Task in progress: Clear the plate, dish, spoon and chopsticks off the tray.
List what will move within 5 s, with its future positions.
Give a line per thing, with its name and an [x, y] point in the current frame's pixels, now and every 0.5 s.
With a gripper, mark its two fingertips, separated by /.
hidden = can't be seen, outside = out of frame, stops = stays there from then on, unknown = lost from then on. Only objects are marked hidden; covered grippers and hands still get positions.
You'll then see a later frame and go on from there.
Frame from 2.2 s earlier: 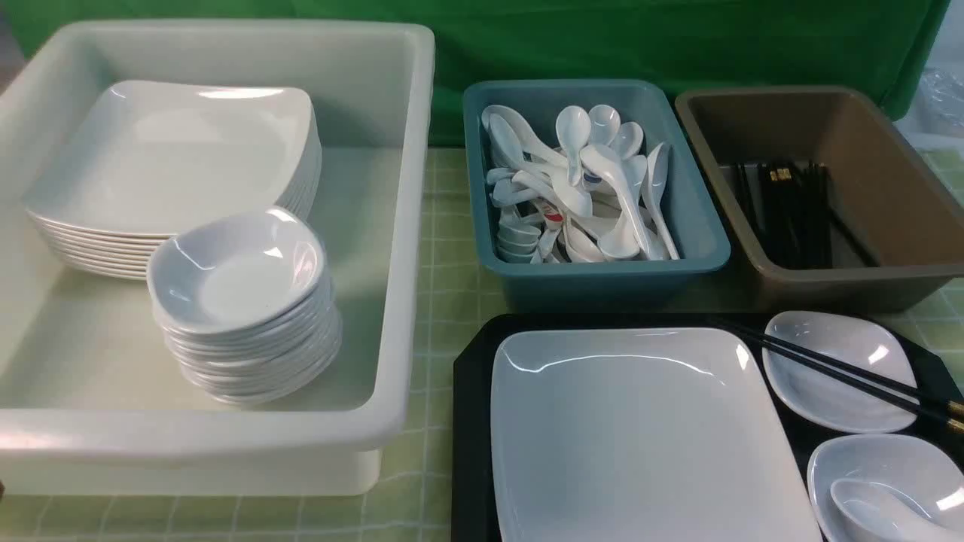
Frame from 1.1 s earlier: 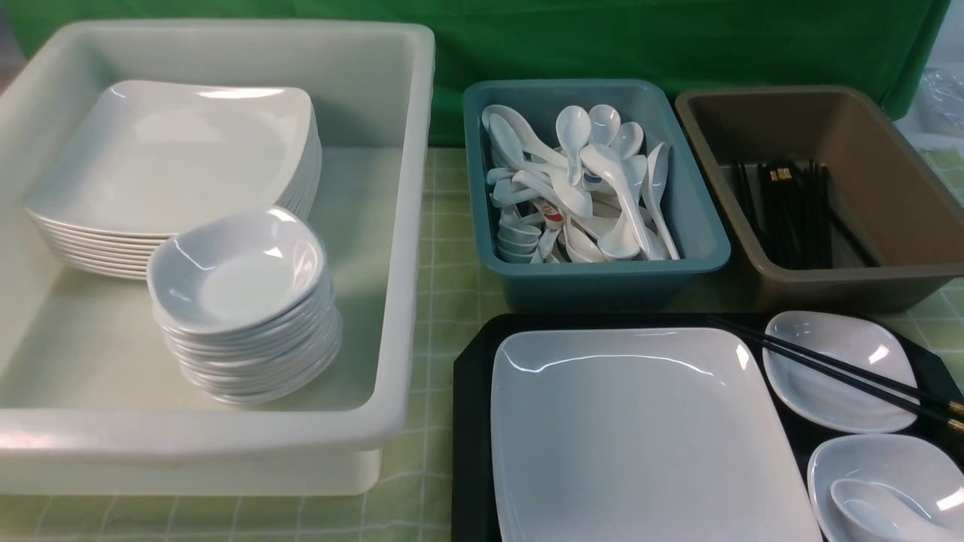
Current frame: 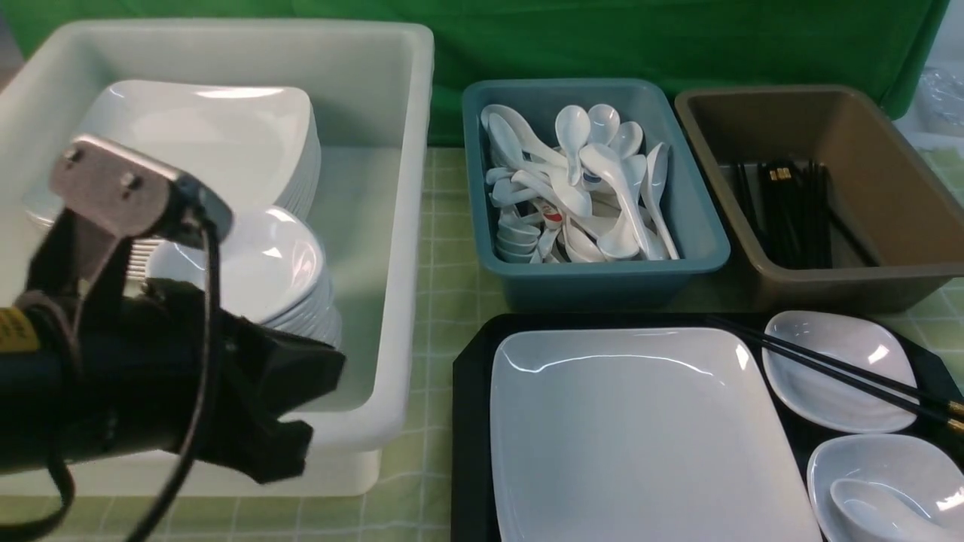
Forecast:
black chopsticks: [846, 372] [846, 372] [846, 372] [846, 372] [846, 372] [856, 384] [853, 354] [853, 147] [827, 172] [809, 215] [809, 215]
robot's left gripper: [318, 369]/[319, 370] [368, 391]/[370, 392] [351, 395]/[352, 397] [198, 423]/[199, 426] [196, 424]/[197, 426] [197, 425]/[198, 427] [190, 383]/[191, 385] [143, 239]/[144, 241] [142, 244]/[144, 246] [181, 332]/[183, 335] [198, 347]/[199, 349]
robot's right gripper: outside outside [887, 342]/[901, 335] [880, 400]/[922, 371] [838, 396]/[870, 367] [852, 406]/[860, 395] [837, 372]/[842, 358] [841, 106]/[856, 107] [808, 138]/[849, 147] [900, 263]/[940, 251] [939, 537]/outside

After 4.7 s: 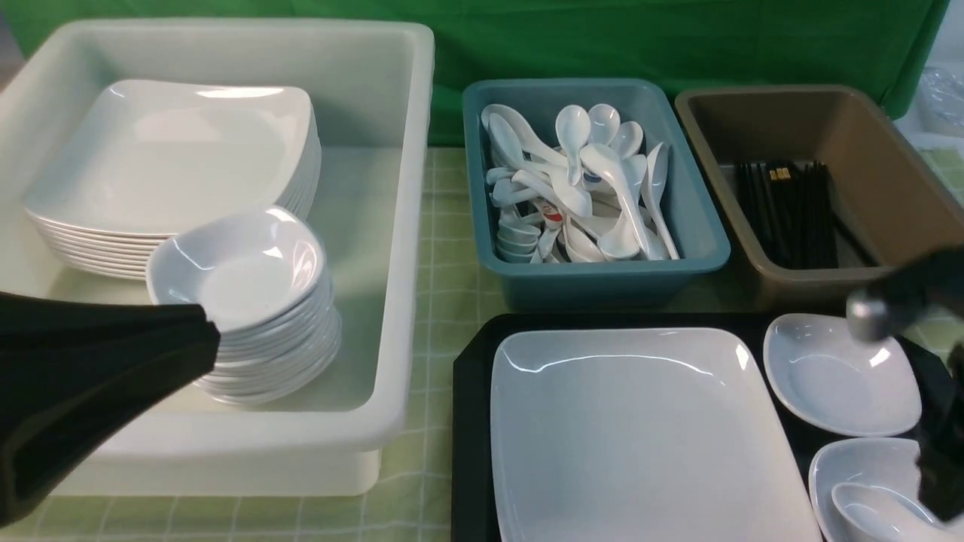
white soup spoon: [896, 521] [896, 521] [899, 522] [885, 474] [718, 284] [617, 175] [616, 188] stops
small white dish: [893, 501] [893, 501] [898, 503] [898, 503] [898, 503] [898, 503] [898, 503] [898, 503] [898, 503] [817, 334] [556, 228]
robot's left gripper: [195, 341]/[196, 343] [198, 347]/[199, 349] [197, 347]/[199, 349] [197, 347]/[199, 349] [174, 255]/[175, 257] [175, 271]/[177, 273] [165, 264]/[166, 266] [168, 266]/[169, 268] [168, 267]/[169, 269] [169, 273]/[171, 275] outside
robot's right gripper: [931, 479]/outside outside outside/[959, 526] [931, 524]/[946, 504] [648, 148]/[672, 144] [637, 159]/[685, 149] outside/[919, 513] outside/[878, 538] outside [902, 527]/[909, 521] [435, 170]/[441, 160]

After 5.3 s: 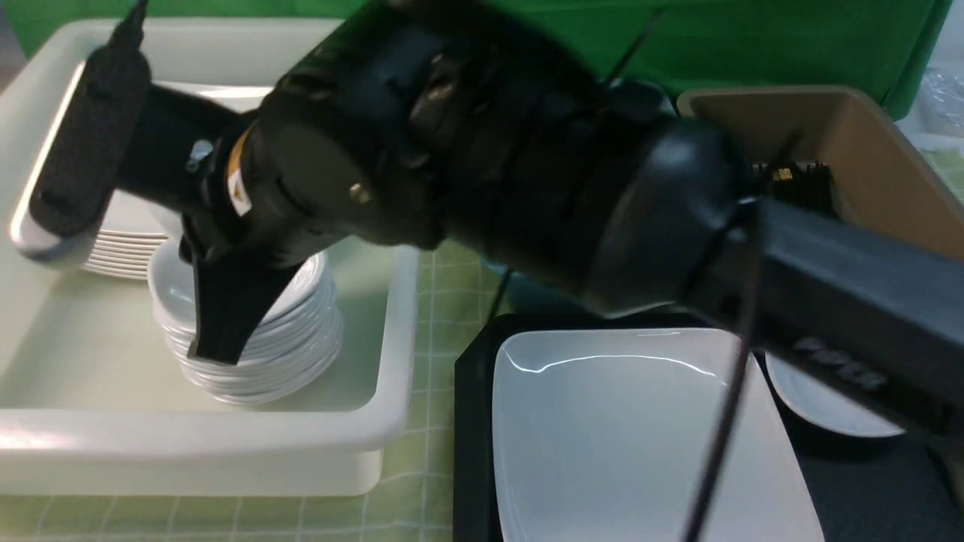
small white dish: [238, 220] [232, 252] [229, 265] stops
small white dish: [843, 375] [843, 375] [843, 375] [845, 375] [855, 385] [869, 402] [696, 287] [259, 244] [241, 254] [230, 260] [230, 260]
robot's left gripper: outside outside [55, 296]/[57, 297] [110, 281]/[111, 283] [110, 279]/[112, 280] [111, 279]/[113, 280] [45, 276]/[47, 277] outside outside [279, 505]/[280, 507] outside
robot's right gripper: [209, 237]/[212, 227] [225, 282]/[240, 214] [558, 227]/[586, 176] [857, 469]/[888, 424] [819, 444]/[838, 414] [839, 429]/[844, 420] [675, 268]/[681, 260] [232, 231]/[237, 222] [217, 289]/[253, 209] [512, 187]/[520, 176] outside

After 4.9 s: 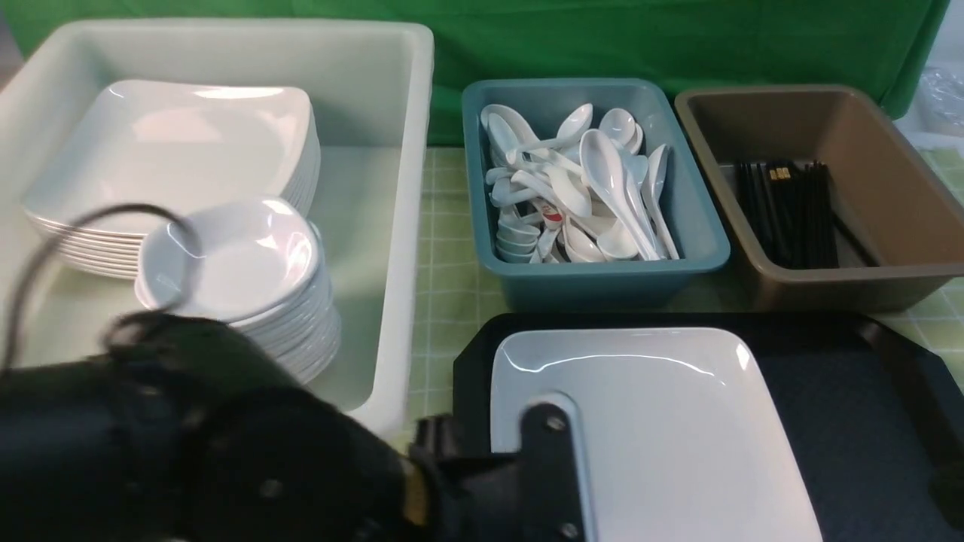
large white square plate: [645, 449] [645, 449] [653, 450] [665, 453] [675, 413] [627, 137] [248, 95] [155, 110] [158, 122] [169, 153] [171, 153]
robot's left gripper: outside outside outside outside [616, 517]/[615, 524] [535, 99]/[538, 108] [211, 75]/[214, 80] [223, 141]/[225, 145] [218, 143]/[225, 157] [194, 91]/[240, 156] outside
robot's right gripper: [934, 473]/[943, 465] outside outside outside outside outside outside outside outside outside outside

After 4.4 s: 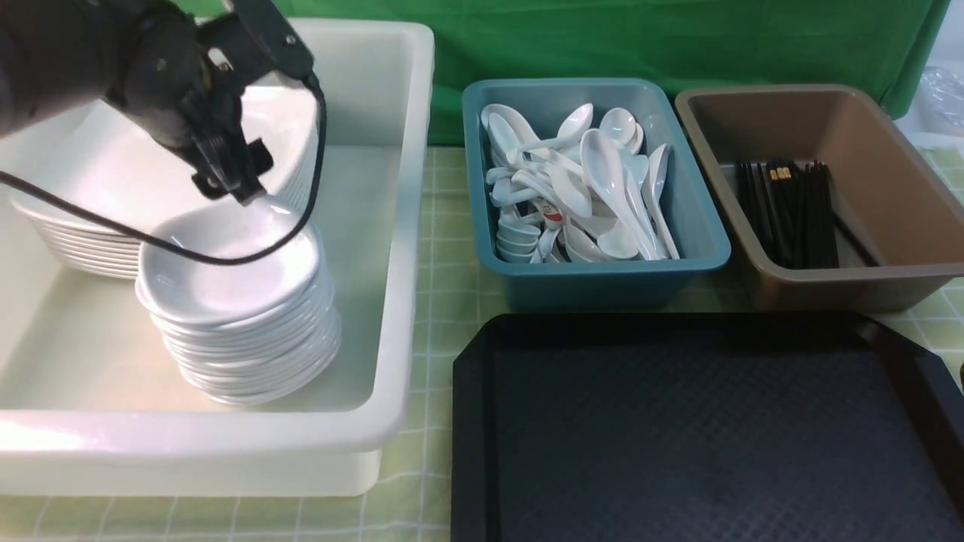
robot's left gripper: [202, 112]/[243, 172] outside [58, 157]/[60, 158] [52, 236]/[54, 237] [46, 241]/[48, 242] [47, 243]/[49, 244] [47, 245]/[49, 246] [47, 245]/[49, 246] [47, 245]/[49, 246] outside outside

